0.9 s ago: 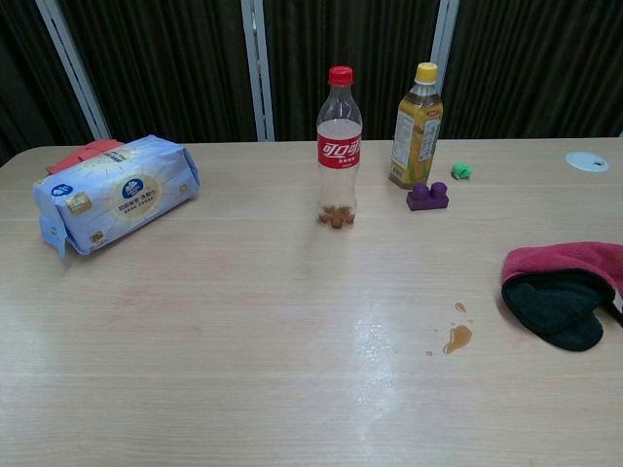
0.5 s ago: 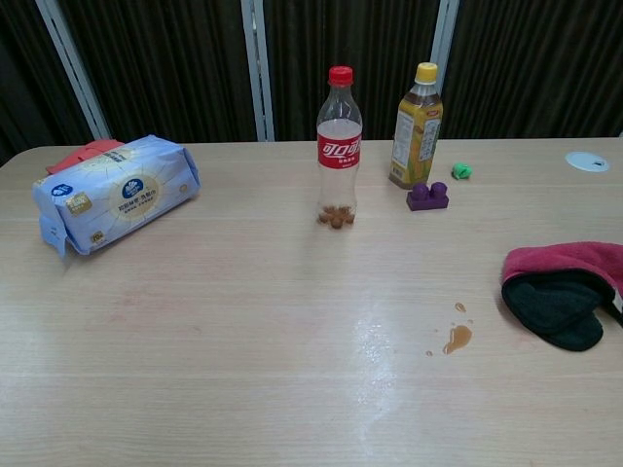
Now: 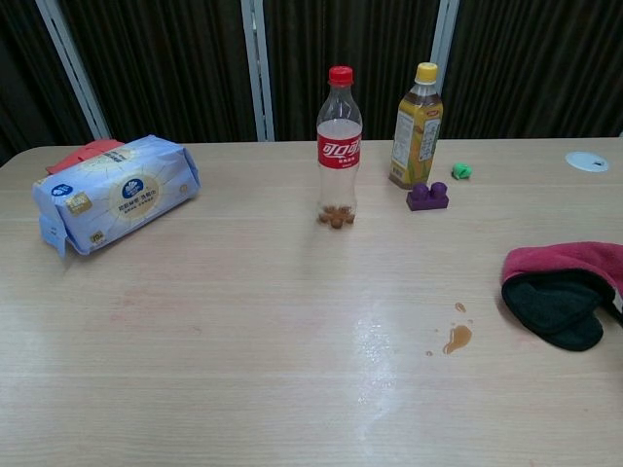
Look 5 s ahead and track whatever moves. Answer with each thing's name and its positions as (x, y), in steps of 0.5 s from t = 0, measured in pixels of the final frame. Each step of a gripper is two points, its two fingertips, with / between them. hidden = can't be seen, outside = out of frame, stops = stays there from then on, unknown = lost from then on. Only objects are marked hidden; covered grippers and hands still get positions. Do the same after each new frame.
pink and dark green cloth: (567, 291) (567, 291) (567, 291) (567, 287) (537, 296) (458, 335) (448, 346) (498, 326) (574, 293) (593, 236) (578, 239)
right gripper: outside (559, 215)/(592, 329) (553, 224)/(580, 324) (551, 239)/(570, 300) (520, 256)/(536, 292) (438, 287)/(458, 329) (424, 301)/(444, 341) (473, 285)/(492, 323) (564, 257)/(582, 293) (590, 202)/(605, 237) (585, 159)/(605, 231)

